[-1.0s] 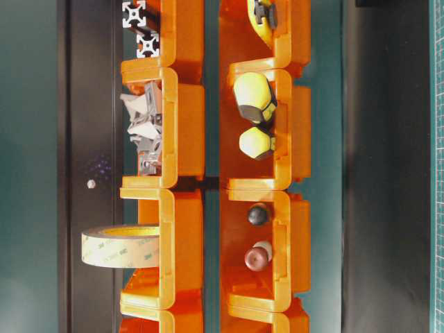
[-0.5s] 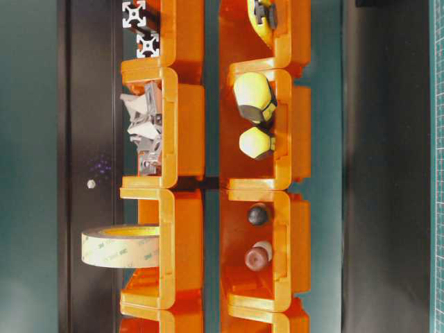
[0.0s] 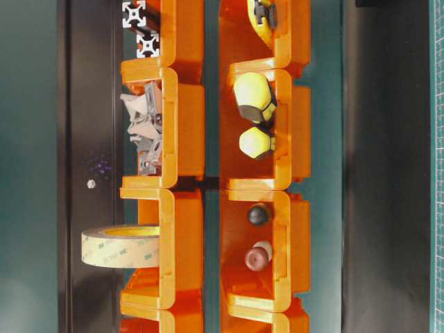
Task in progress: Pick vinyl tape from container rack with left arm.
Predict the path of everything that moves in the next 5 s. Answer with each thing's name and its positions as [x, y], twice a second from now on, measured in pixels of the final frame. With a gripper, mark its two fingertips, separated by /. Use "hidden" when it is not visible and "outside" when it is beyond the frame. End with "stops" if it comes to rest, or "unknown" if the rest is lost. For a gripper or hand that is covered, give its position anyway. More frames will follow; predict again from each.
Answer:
red vinyl tape roll: [149, 330] [149, 330] [149, 330] [149, 330] [149, 330] hidden hidden [211, 311] [368, 282] [438, 276] hidden
black robot gripper: outside outside outside outside outside outside outside outside [364, 287]/[389, 310] [437, 282]/[443, 307] [437, 266]/[443, 311]

